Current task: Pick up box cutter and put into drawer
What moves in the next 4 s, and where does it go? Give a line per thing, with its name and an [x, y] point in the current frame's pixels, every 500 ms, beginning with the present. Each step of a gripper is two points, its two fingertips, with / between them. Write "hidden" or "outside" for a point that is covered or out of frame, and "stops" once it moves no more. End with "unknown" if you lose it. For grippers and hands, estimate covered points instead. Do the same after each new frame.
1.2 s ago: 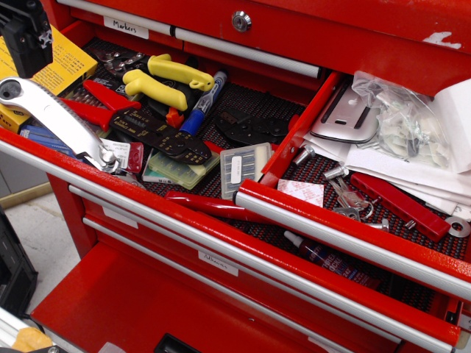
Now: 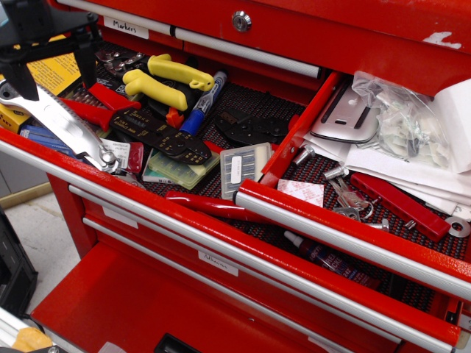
silver box cutter: [63, 127] [63, 127] [63, 127] [88, 102] [131, 60] [173, 19] [243, 64] [319, 132] [365, 173]
black robot gripper: [33, 100]/[90, 88] [31, 118]/[84, 101] [35, 136]/[84, 116] outside outside outside outside outside [405, 90]/[464, 63]

